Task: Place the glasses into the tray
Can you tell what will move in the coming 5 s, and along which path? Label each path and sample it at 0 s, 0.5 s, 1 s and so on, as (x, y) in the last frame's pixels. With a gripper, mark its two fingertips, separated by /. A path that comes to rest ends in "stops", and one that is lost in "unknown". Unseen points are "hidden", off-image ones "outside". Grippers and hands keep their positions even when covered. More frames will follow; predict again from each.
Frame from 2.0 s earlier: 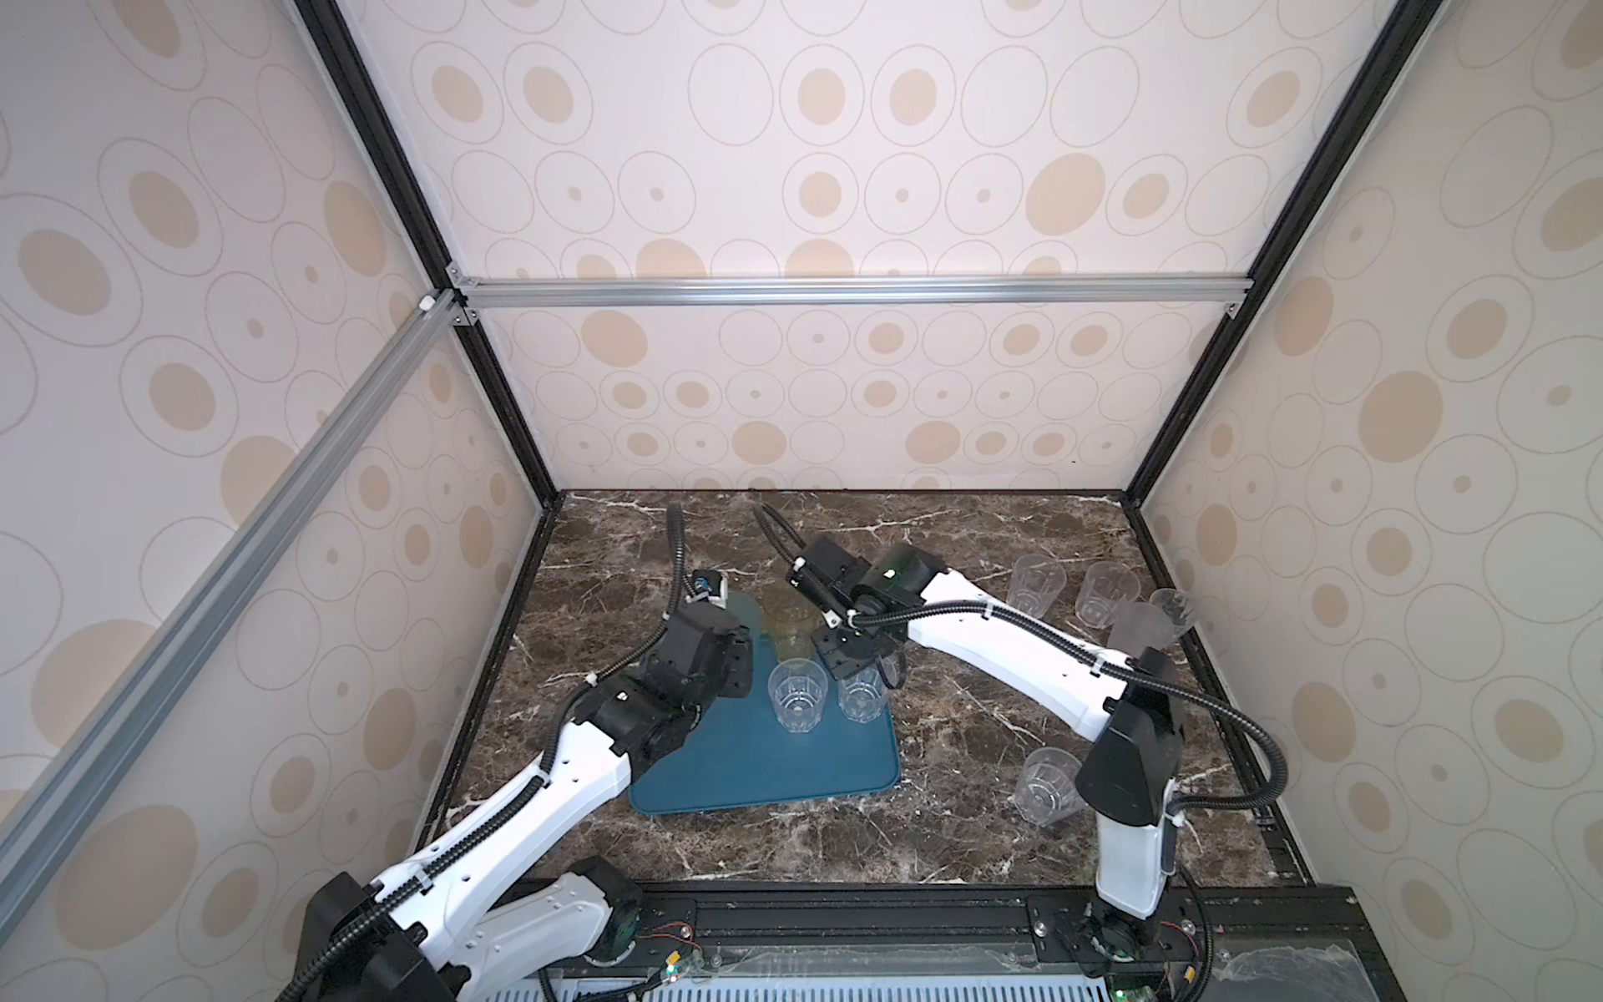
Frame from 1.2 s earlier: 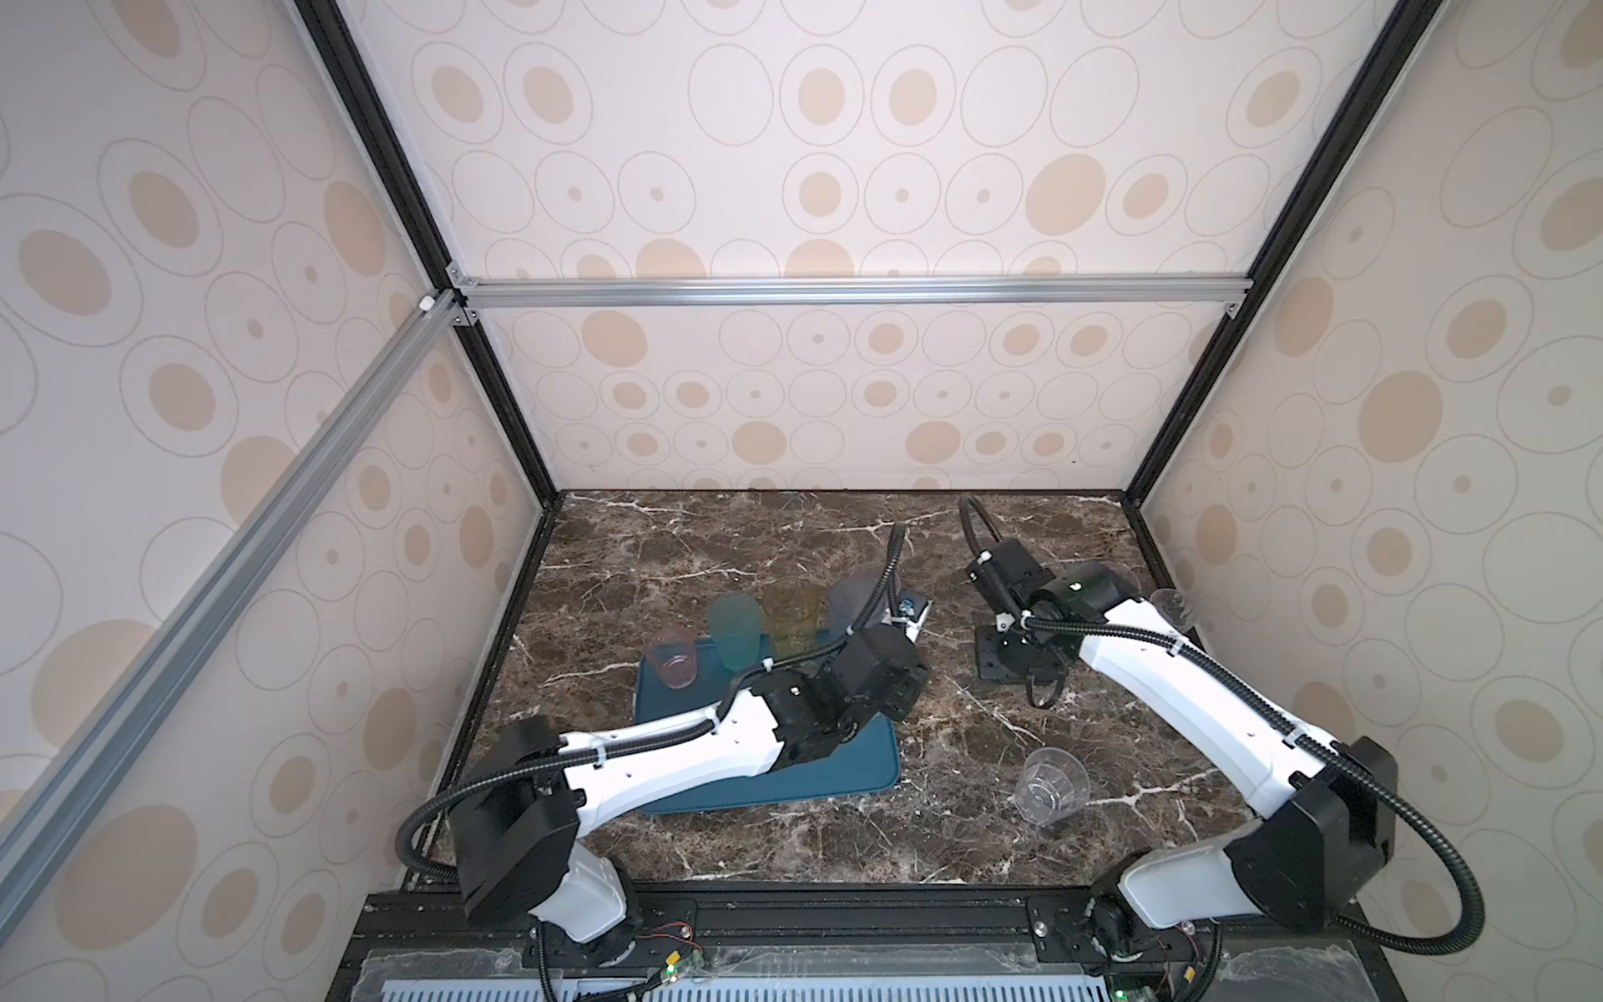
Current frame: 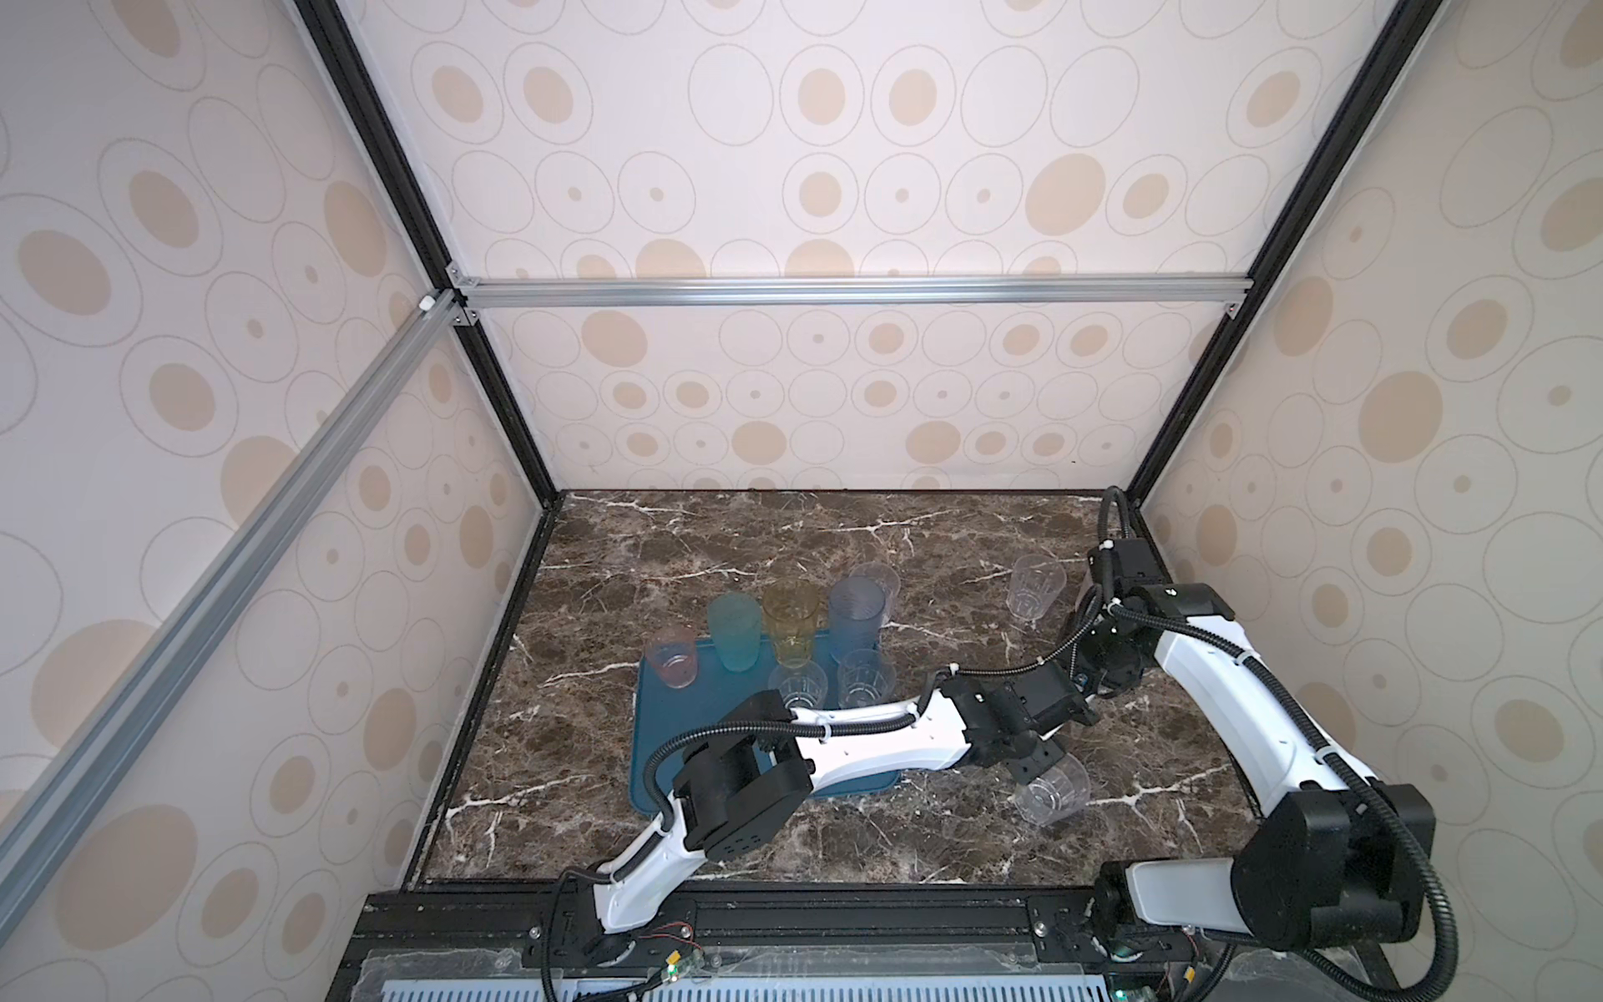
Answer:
clear faceted glass: (1049, 792) (1045, 784) (1032, 769) (1005, 746) (978, 723) (961, 708) (959, 706) (957, 701) (952, 689) (936, 672) (869, 658)
left gripper: (1034, 777)/(1049, 764) (1029, 774)/(1045, 762) (1022, 764)/(1032, 754) (997, 740)/(1010, 728) (972, 716)/(988, 702) (942, 693)/(954, 674) (902, 682)/(908, 658) (867, 682)/(875, 659) (842, 677)/(851, 654) (810, 671)/(821, 647) (752, 662)/(764, 639)
right gripper: (1077, 689)/(1065, 661) (1074, 689)/(1062, 661) (1072, 689)/(1059, 661) (1057, 686)/(1050, 659) (1041, 683)/(1040, 657) (1024, 684)/(1027, 660) (1002, 694)/(1007, 671) (983, 696)/(987, 675) (973, 682)/(974, 665) (957, 666)/(956, 651) (894, 652)/(890, 637)

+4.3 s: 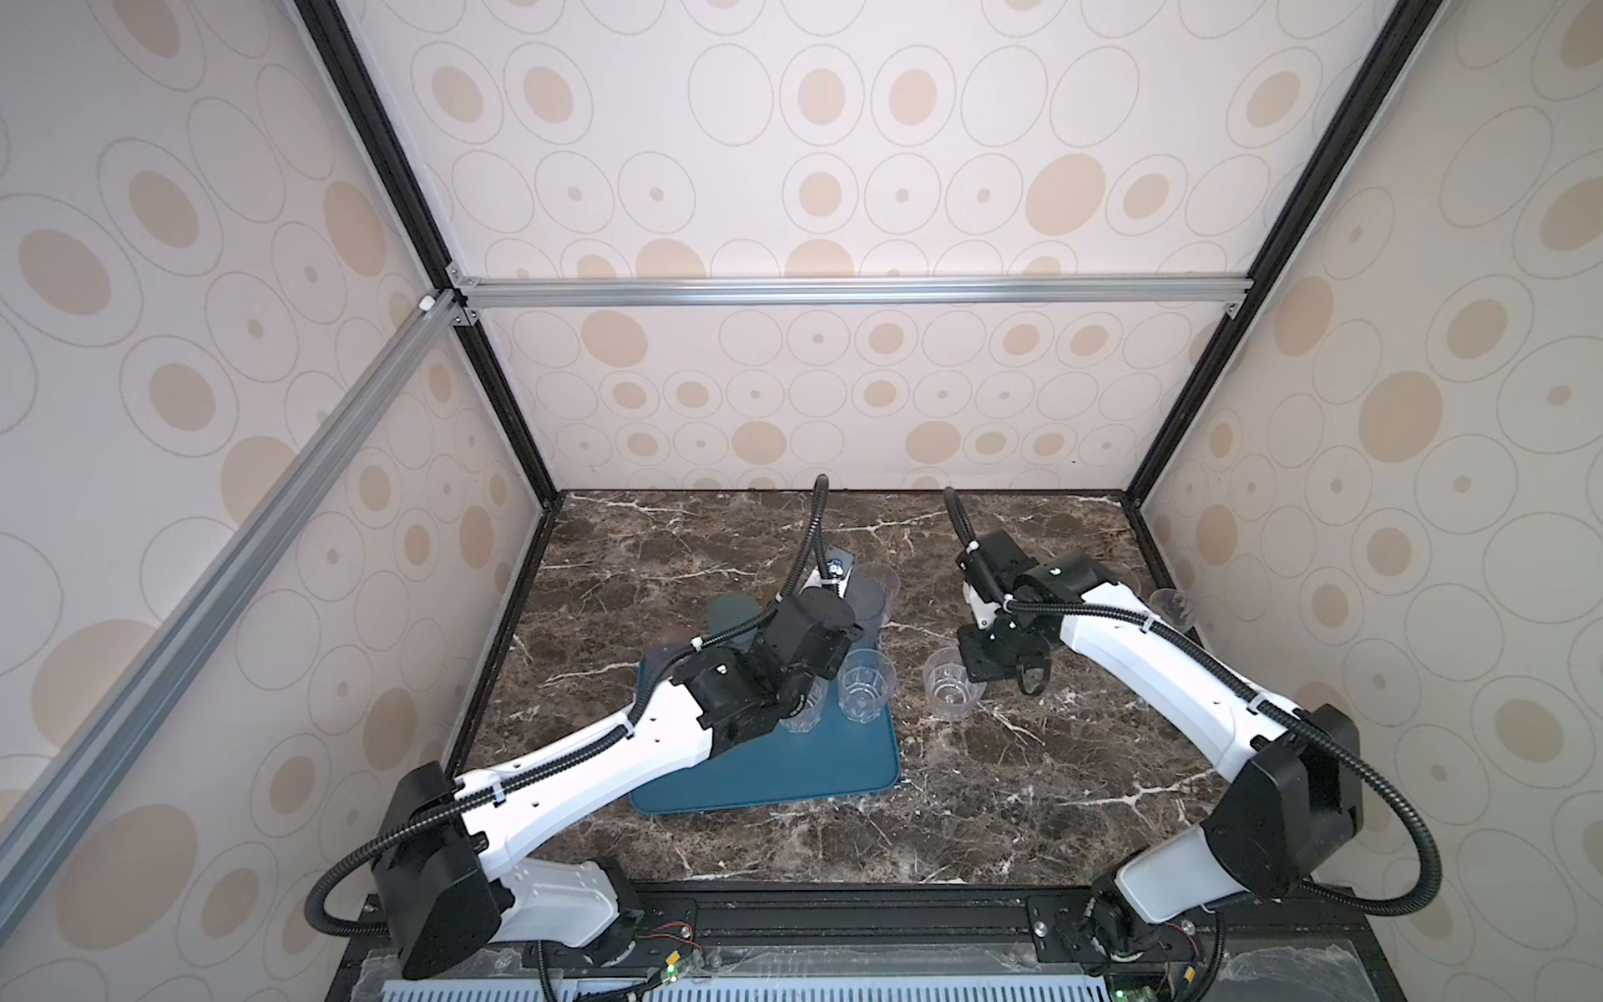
clear faceted glass: (949, 681) (917, 659) (797, 656) (724, 677) (717, 690) (726, 694) (731, 696) (734, 694) hidden hidden hidden
left gripper: (827, 674)/(837, 651) (786, 666)/(797, 641) (701, 656)/(716, 636) (679, 670)/(693, 650) (678, 676)/(693, 656) (681, 676)/(696, 656) (686, 671)/(701, 651) (686, 671)/(701, 651) (750, 663)/(764, 641) (814, 655)/(826, 630) (889, 657)/(903, 632)
right gripper: (967, 674)/(967, 659) (942, 654)/(939, 639) (822, 649)/(817, 634) (747, 671)/(740, 656) (736, 683)/(728, 668) (741, 686)/(734, 671) (744, 686)/(736, 671) (746, 686)/(734, 664) (840, 643)/(832, 617) (934, 599)/(930, 570) (1011, 583)/(1008, 554)

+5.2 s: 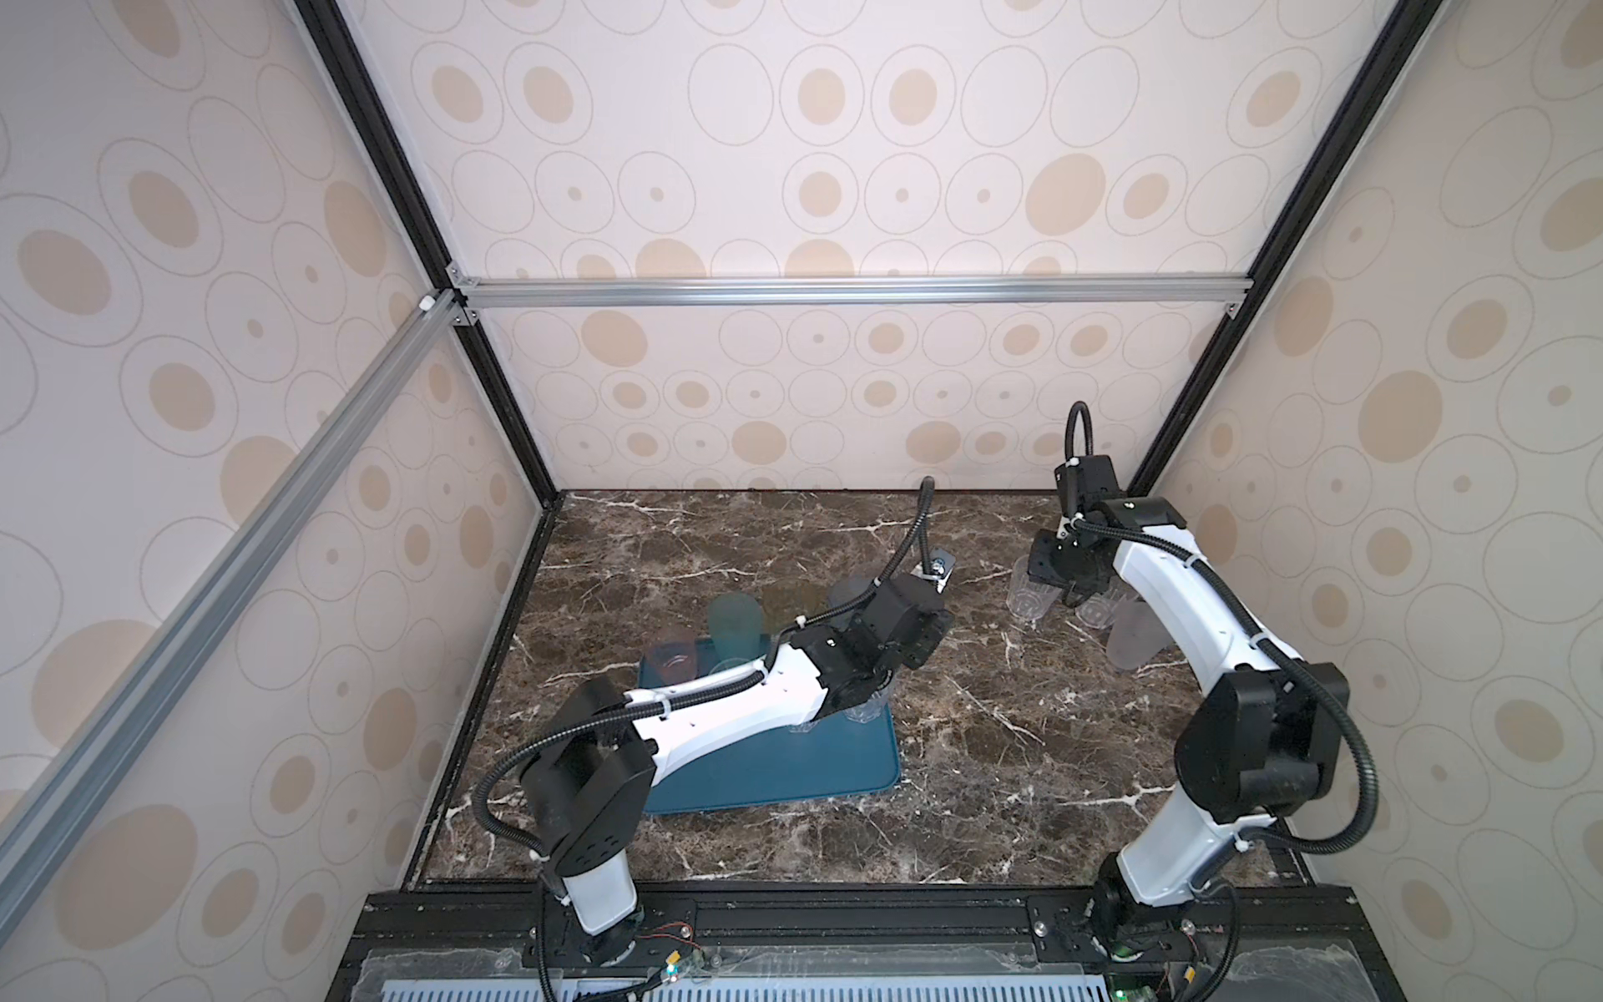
clear faceted glass: (1032, 591) (1032, 591) (1032, 591) (1026, 612) (1001, 657) (981, 689) stops
left gripper: (922, 661)/(937, 636) (924, 669)/(939, 644) (922, 666)/(937, 641) (912, 662)/(926, 637) (901, 660)/(915, 636) (894, 659)/(909, 636) (899, 655)/(914, 633) (927, 647)/(941, 628) (962, 675)/(980, 660) (973, 688)/(989, 672) (977, 686)/(989, 674)
right gripper: (1037, 584)/(1034, 556) (1019, 581)/(1014, 559) (1012, 579)/(1009, 566) (999, 598)/(997, 585) (976, 646)/(972, 632) (957, 681)/(951, 664) (963, 675)/(957, 653) (1005, 640)/(1005, 610) (1036, 646)/(1039, 616) stops

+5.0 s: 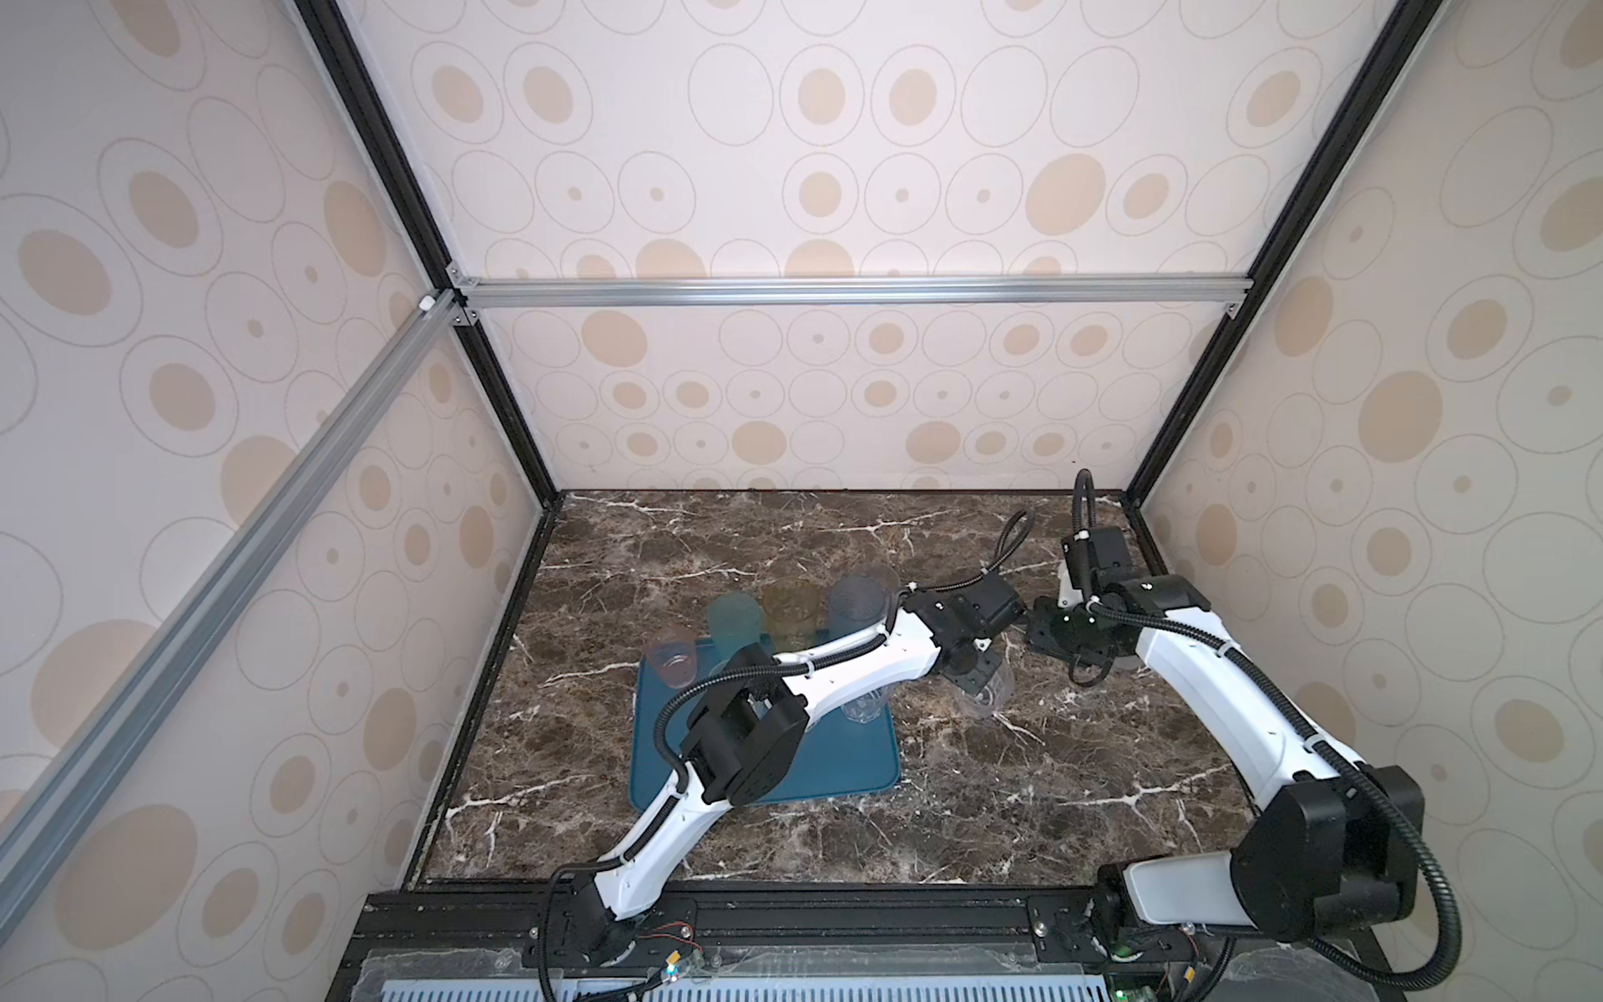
clear faceted glass: (984, 686) (929, 672) (847, 656) (724, 657) (660, 665) (663, 672) (662, 664) (659, 672) (667, 696) stops
left gripper: (977, 686)/(989, 674) (916, 678)/(928, 665) (819, 664)/(829, 651) (703, 668)/(705, 656) (643, 676)/(640, 664) (648, 683)/(643, 670) (647, 675)/(642, 663) (644, 681)/(639, 669) (652, 704)/(647, 691) stops

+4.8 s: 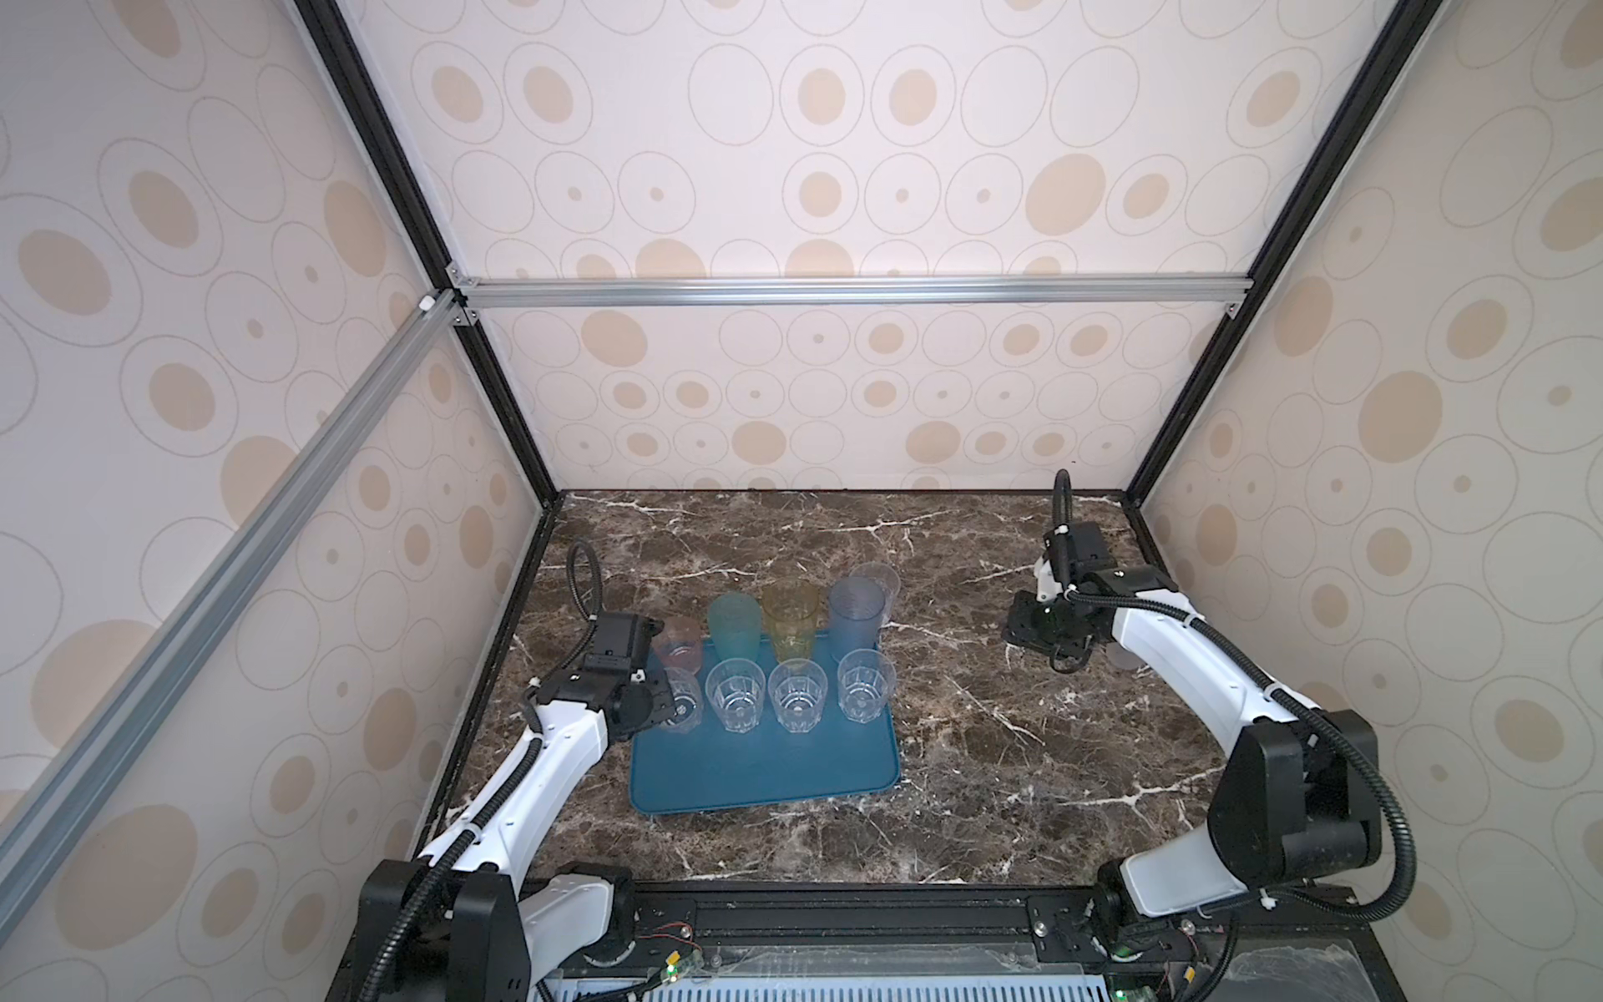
clear faceted glass: hidden hidden hidden hidden (1105, 596) (1099, 597) (1070, 603) (1042, 609) (1013, 675) (1003, 701) (1004, 701)
left gripper: (661, 711)/(654, 696) (656, 691)/(654, 669) (714, 643)/(718, 619) (832, 633)/(843, 608) (938, 675)/(954, 648) (954, 692)/(972, 664) (954, 693)/(970, 665) (954, 694)/(969, 666) (927, 696)/(943, 668) stops
right gripper: (1009, 641)/(1017, 616) (1009, 641)/(1017, 616) (1026, 622)/(1031, 595) (1055, 604)/(1060, 577) (1079, 582)/(1084, 558) (1072, 575)/(1074, 558) (1044, 585)/(1045, 568) (1017, 594)/(1017, 579) (985, 663)/(983, 647) (992, 683)/(991, 662) (1027, 669)/(1027, 641)

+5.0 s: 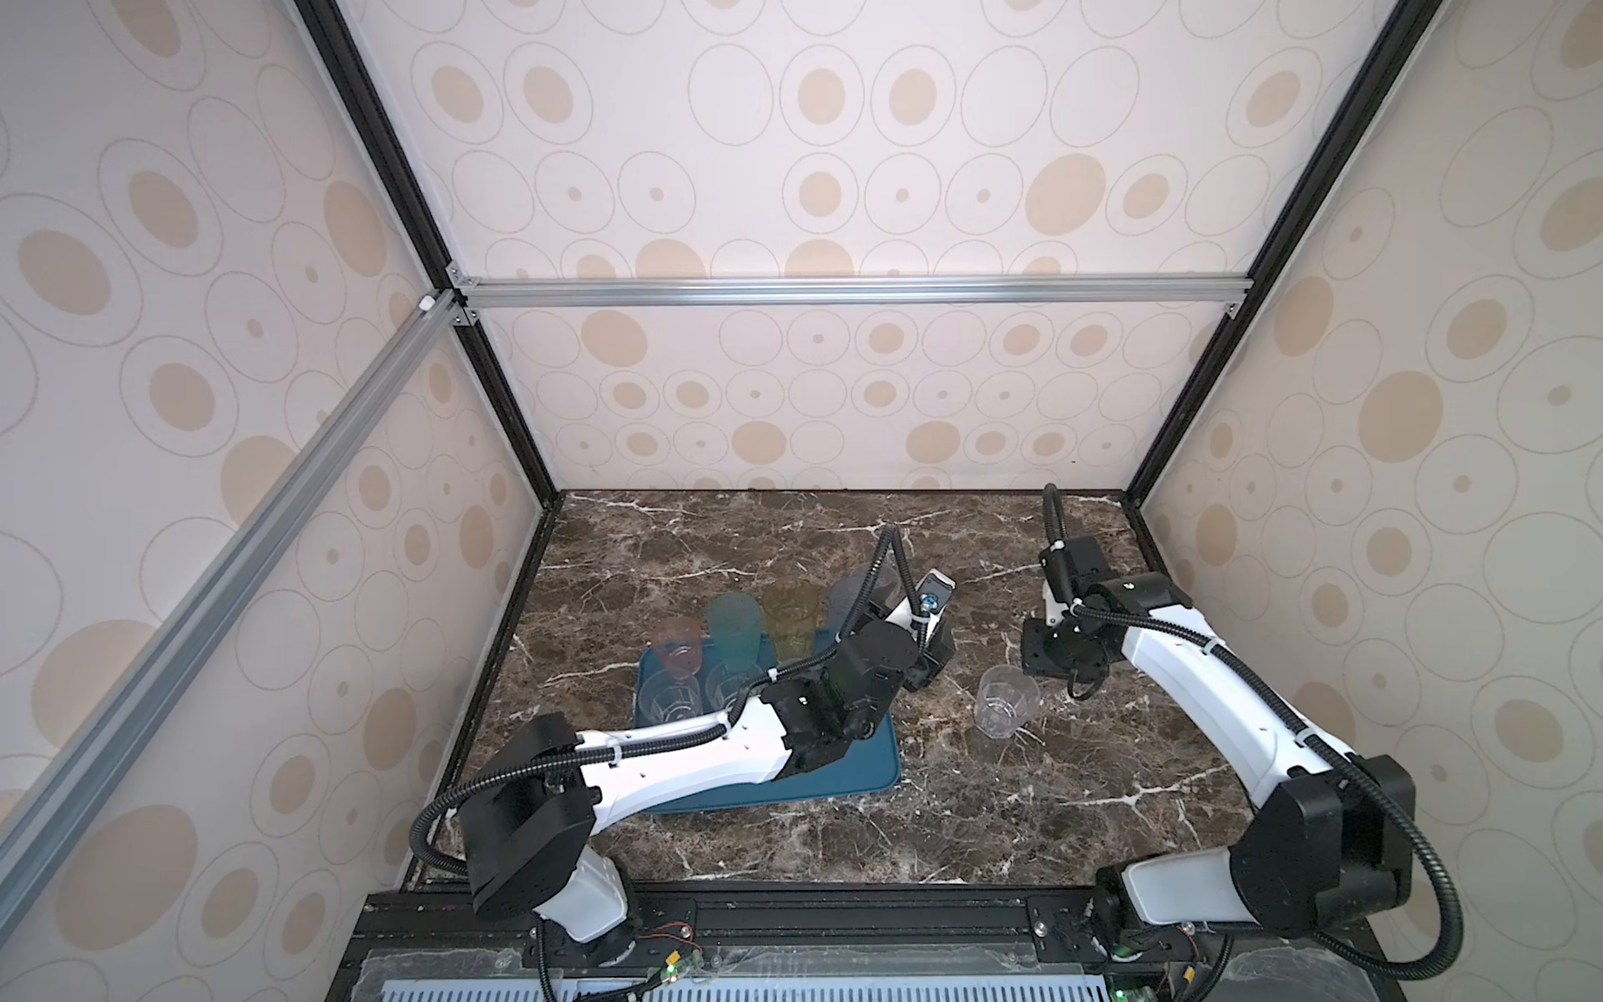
clear faceted glass: (1004, 701) (1002, 701) (990, 701) (948, 714) (886, 735) (867, 742) stops
left gripper: (924, 684)/(944, 656) (918, 699)/(935, 672) (903, 712)/(917, 686) (858, 712)/(871, 687) (794, 705)/(807, 680) (780, 706)/(792, 681) (779, 706)/(792, 681) (779, 705)/(792, 680) (790, 695)/(804, 670) (855, 681)/(871, 655) (948, 677)/(969, 650)
right gripper: (1027, 669)/(1027, 641) (1018, 687)/(1018, 663) (1010, 692)/(1010, 675) (970, 706)/(968, 691) (909, 727)/(905, 712) (885, 735)/(880, 720) (881, 736)/(874, 721) (883, 729)/(873, 708) (904, 691)/(896, 662) (982, 645)/(983, 613) (1081, 627)/(1087, 599)

